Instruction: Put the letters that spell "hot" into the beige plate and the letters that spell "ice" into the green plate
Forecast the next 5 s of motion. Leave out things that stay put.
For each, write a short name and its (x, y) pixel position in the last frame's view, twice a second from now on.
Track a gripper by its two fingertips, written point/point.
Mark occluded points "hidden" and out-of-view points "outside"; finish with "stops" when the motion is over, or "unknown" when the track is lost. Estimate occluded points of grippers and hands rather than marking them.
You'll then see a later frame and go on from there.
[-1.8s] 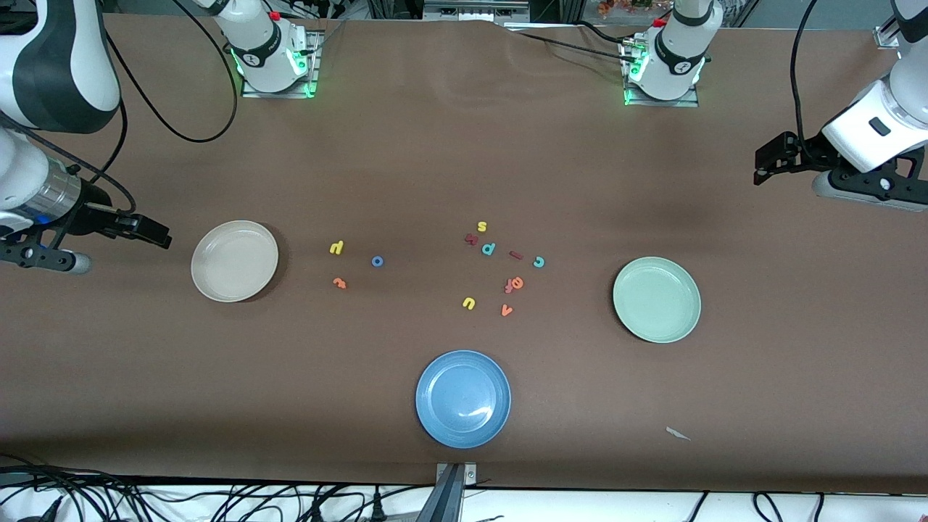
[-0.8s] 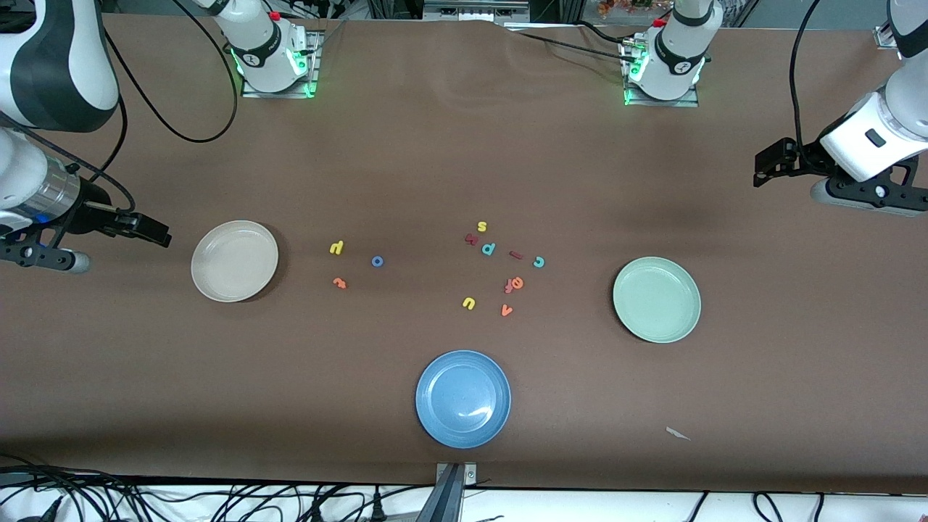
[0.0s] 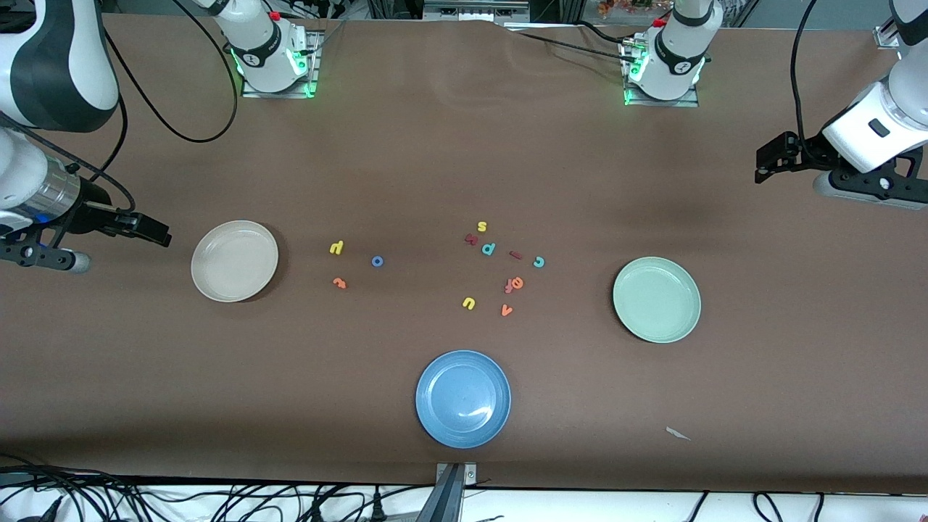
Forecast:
robot's left gripper: (757, 178)/(814, 187) (753, 176)/(809, 186) (753, 176)/(809, 186) (753, 176)/(809, 186) (753, 176)/(809, 186) (752, 176)/(808, 186) (749, 176)/(806, 186) (749, 176)/(806, 186) (745, 176)/(801, 187) (649, 202)/(697, 222) (586, 252)/(619, 282)
robot's right gripper: (119, 233)/(167, 242) (119, 233)/(167, 242) (119, 233)/(167, 242) (119, 233)/(167, 242) (119, 233)/(167, 242) (118, 232)/(166, 242) (119, 232)/(166, 242) (119, 232)/(167, 241) (122, 230)/(170, 239) (183, 232)/(230, 239) (280, 244)/(320, 250)

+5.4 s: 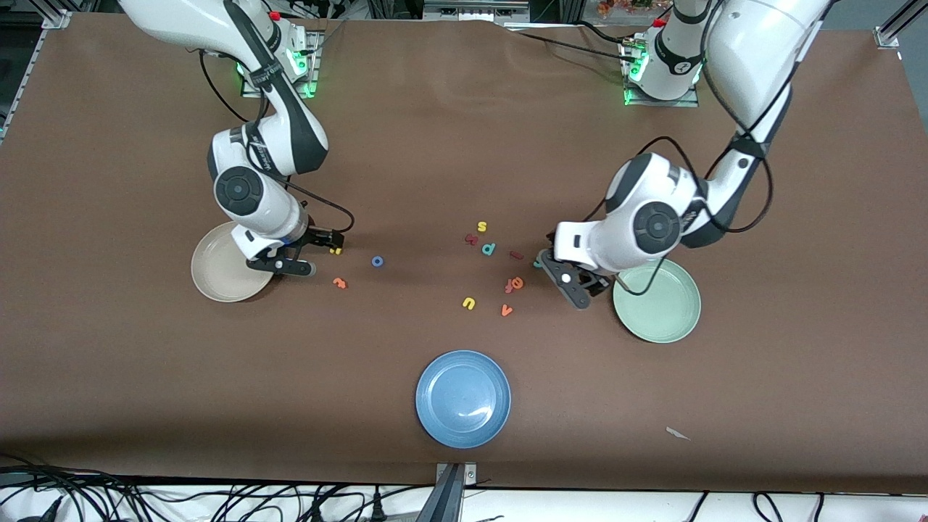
dark red letter i: (515, 255) hidden hidden hidden hidden hidden hidden hidden hidden hidden (635, 297)
robot's left gripper: (552, 249)/(576, 282) (527, 248)/(542, 281) (515, 240)/(518, 272) (516, 244)/(515, 266) (515, 245)/(514, 257) (515, 250)/(514, 254) (541, 263)/(541, 267) (611, 286)/(612, 290) (638, 290)/(640, 301) (619, 277)/(621, 313) (557, 250)/(550, 285)
robot's right gripper: (297, 241)/(335, 245) (309, 246)/(344, 251) (317, 245)/(349, 251) (323, 246)/(347, 250) (328, 247)/(344, 250) (332, 248)/(342, 250) (328, 250)/(338, 252) (262, 253)/(273, 255) (210, 254)/(220, 255) (204, 257)/(225, 258) (236, 260)/(274, 265)

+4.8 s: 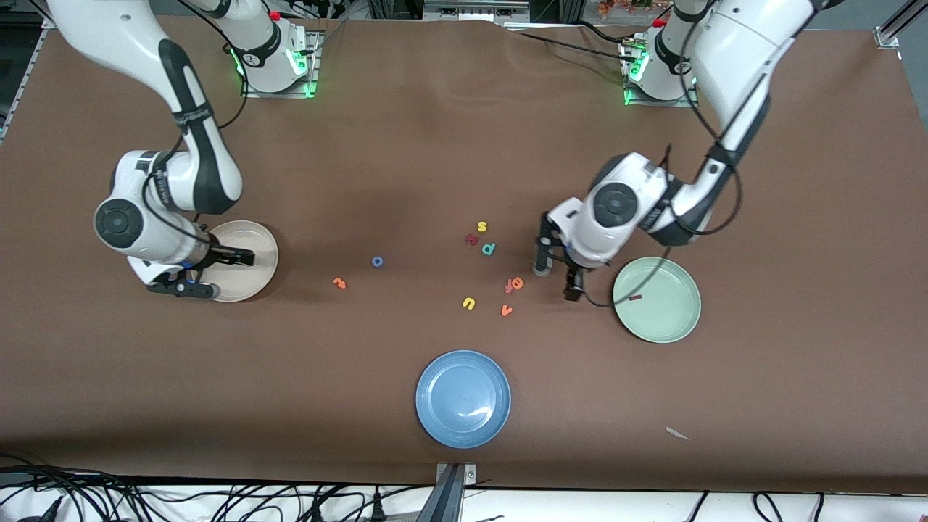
robot's left gripper: (572, 255)/(568, 291) (544, 250)/(535, 281) (542, 257)/(535, 277) (540, 262)/(536, 272) (566, 282)/(564, 293) (633, 295)/(633, 307) (667, 294)/(669, 310) (644, 278)/(653, 317) (566, 255)/(578, 293) (520, 248)/(531, 282) (517, 262)/(526, 291)
robot's right gripper: (212, 258)/(248, 262) (273, 264)/(312, 265) (304, 285)/(341, 274) (325, 290)/(358, 274) (332, 292)/(352, 281) (334, 291)/(344, 286) (334, 290)/(340, 287) (267, 284)/(275, 282) (233, 268)/(240, 267) (228, 264)/(248, 262) (266, 265)/(299, 271)

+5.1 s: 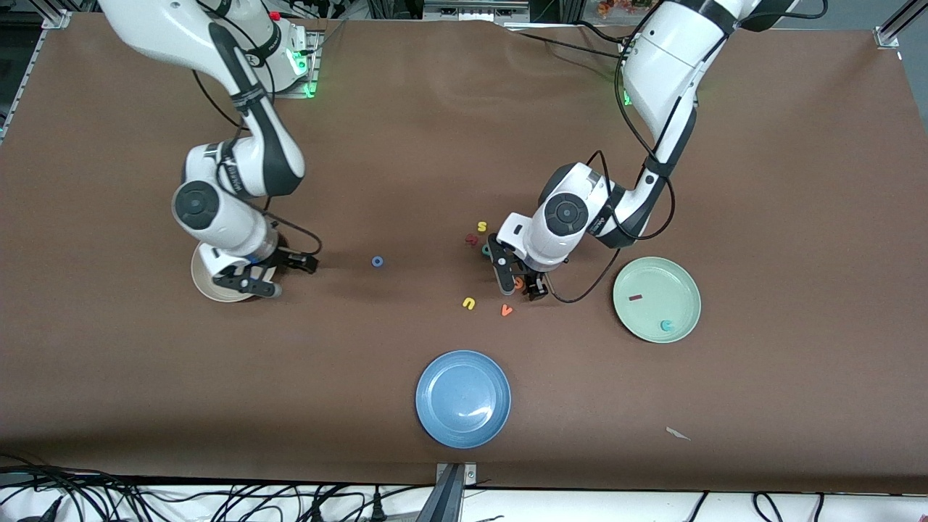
robot's left gripper: (517, 262)/(526, 291) (516, 267)/(523, 291) (515, 274)/(521, 292) (518, 281)/(522, 292) (540, 294)/(545, 305) (595, 297)/(602, 308) (645, 301)/(654, 311) (666, 296)/(676, 305) (687, 295)/(698, 304) stops
robot's right gripper: (277, 263)/(310, 270) (331, 244)/(365, 256) (358, 246)/(390, 256) (360, 252)/(387, 259) (362, 255)/(387, 261) (364, 257)/(386, 262) (370, 260)/(381, 262) (366, 263)/(376, 265) (312, 263)/(324, 266) (248, 253)/(260, 254) (240, 245)/(260, 246)

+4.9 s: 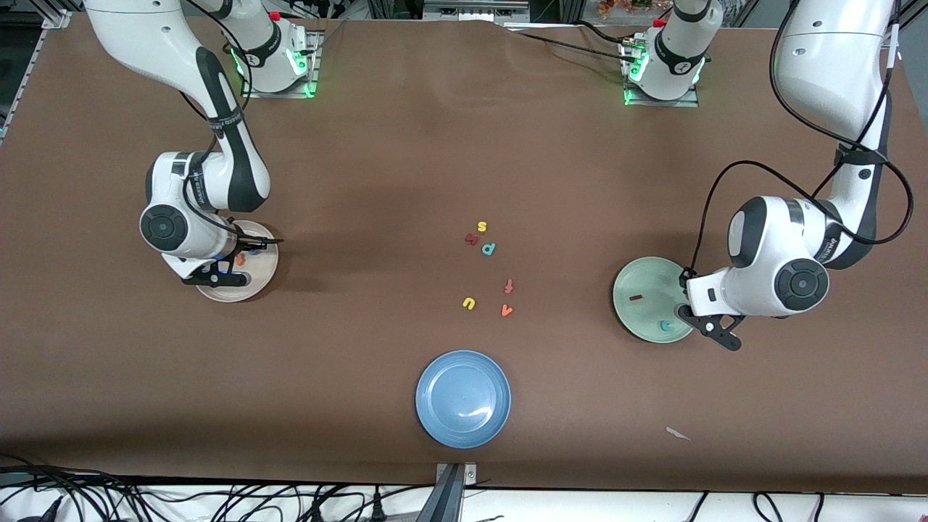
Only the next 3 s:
robot's left gripper: (686, 289)/(696, 296) (667, 296)/(678, 302) (645, 296)/(673, 309) (677, 251)/(722, 268) (737, 214)/(795, 224) (749, 195)/(807, 201) (753, 192)/(811, 198)
robot's right gripper: (242, 245)/(258, 246) (217, 257)/(257, 259) (165, 250)/(211, 254) (128, 242)/(180, 245) (100, 243)/(154, 246) (81, 230)/(136, 235) (92, 227)/(144, 235)

